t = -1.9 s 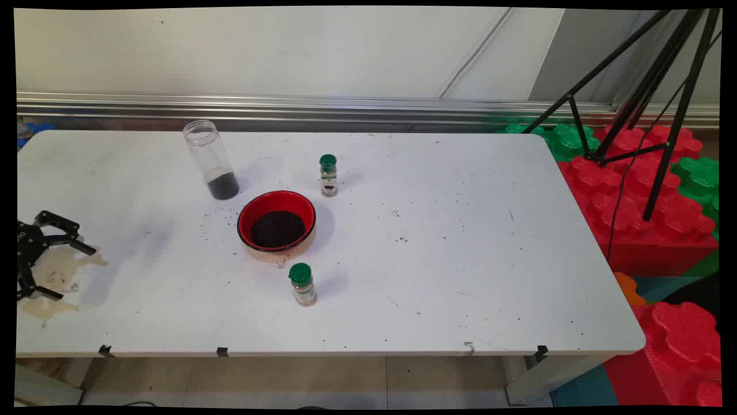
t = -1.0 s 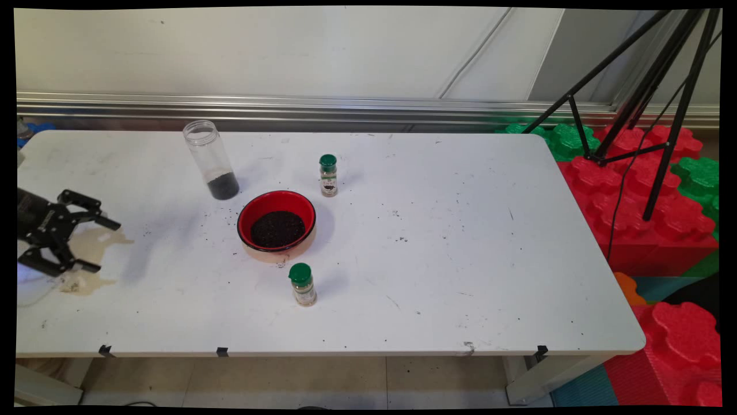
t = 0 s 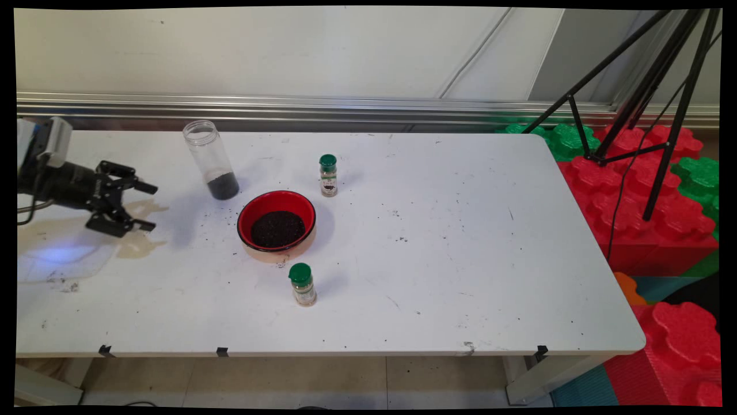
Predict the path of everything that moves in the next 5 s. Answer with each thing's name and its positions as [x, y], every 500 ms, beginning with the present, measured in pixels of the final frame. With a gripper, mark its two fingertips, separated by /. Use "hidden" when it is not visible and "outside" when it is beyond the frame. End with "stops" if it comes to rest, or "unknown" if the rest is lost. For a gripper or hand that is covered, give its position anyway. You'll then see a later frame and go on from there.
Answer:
black robot gripper: [155, 190]/[153, 227] [182, 174]/[187, 208] [199, 167]/[208, 198] [213, 160]/[224, 191] [221, 156]/[230, 184] [226, 153]/[238, 182] [227, 151]/[240, 181] [228, 152]/[240, 181] [229, 152]/[241, 181] [231, 153]/[241, 175] [233, 153]/[241, 173]

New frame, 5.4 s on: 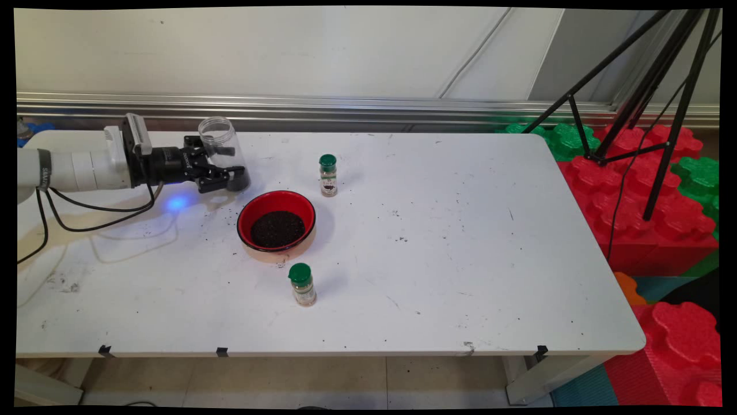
clear plastic jar: [225, 153] [231, 160] [237, 166] [241, 174] [242, 182] [243, 184] [242, 182] [241, 181] [240, 179] [237, 177] [231, 175]
black robot gripper: [234, 152]/[242, 172] [239, 155]/[246, 180] [244, 158]/[250, 188] [248, 162]/[252, 196] [251, 167]/[253, 201] [252, 168]/[253, 202] [251, 167]/[251, 200] [250, 165]/[249, 198] [250, 164]/[246, 196] [248, 163]/[242, 194] [242, 161]/[235, 192]

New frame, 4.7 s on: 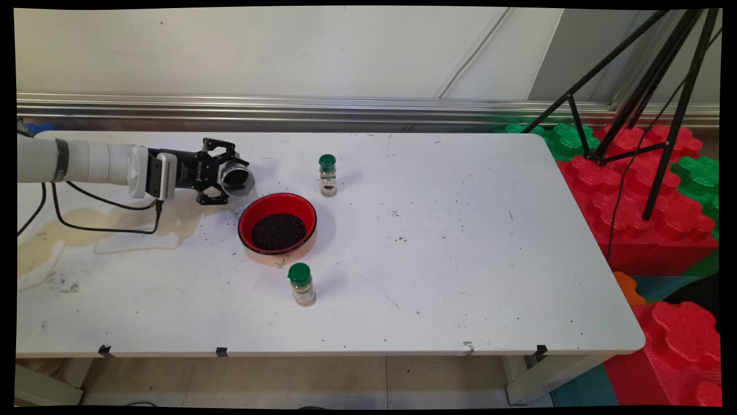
black robot gripper: [246, 163]/[240, 194] [240, 160]/[233, 190] [238, 156]/[230, 186] [236, 152]/[228, 182] [235, 152]/[224, 181] [236, 161]/[222, 190] [240, 165]/[225, 194] [242, 168]/[225, 198] [241, 171]/[223, 199] [240, 166]/[222, 195] [240, 157]/[222, 186]

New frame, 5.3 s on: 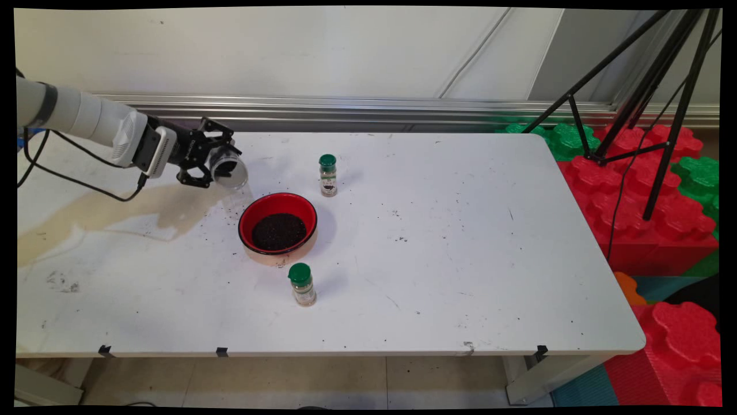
clear plastic jar: [227, 167] [236, 161] [246, 155] [255, 149] [262, 152] [266, 156] [267, 158] [269, 158] [273, 155] [277, 150] [281, 145]
black robot gripper: [240, 152]/[222, 181] [249, 145]/[232, 174] [259, 139]/[241, 166] [269, 133]/[250, 159] [277, 136]/[259, 160] [283, 141]/[264, 161] [287, 144]/[266, 161] [290, 146]/[270, 159] [293, 143]/[274, 154] [298, 139]/[280, 148] [302, 134]/[286, 140]

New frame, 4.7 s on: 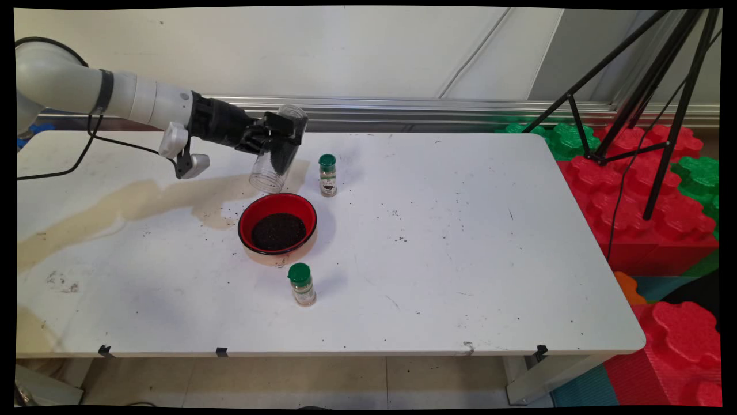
clear plastic jar: [279, 148] [282, 144] [282, 139] [282, 137] [283, 137] [286, 137] stops
black robot gripper: [299, 137]/[282, 145] [303, 133]/[289, 138] [304, 128]/[292, 132] [303, 126]/[293, 129] [304, 128]/[295, 128] [306, 130]/[298, 128] stops

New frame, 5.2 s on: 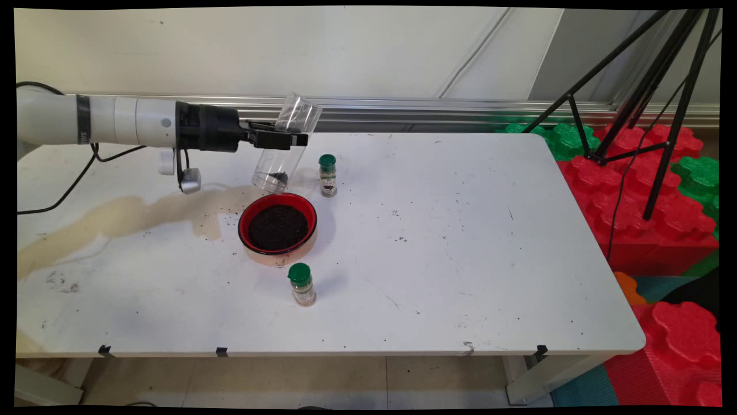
clear plastic jar: [287, 143] [287, 143] [283, 137] [279, 130] [272, 126] [264, 126] [259, 128] [258, 126] [263, 120] [264, 113] [265, 113]
black robot gripper: [306, 142]/[302, 131] [306, 141]/[302, 131] [304, 134]/[298, 127] [299, 122]/[293, 123] [292, 113]/[285, 124] [283, 106]/[275, 130] [276, 103]/[268, 137] [273, 107]/[266, 142] [274, 107]/[274, 141] [272, 105]/[279, 136] [272, 113]/[281, 136]

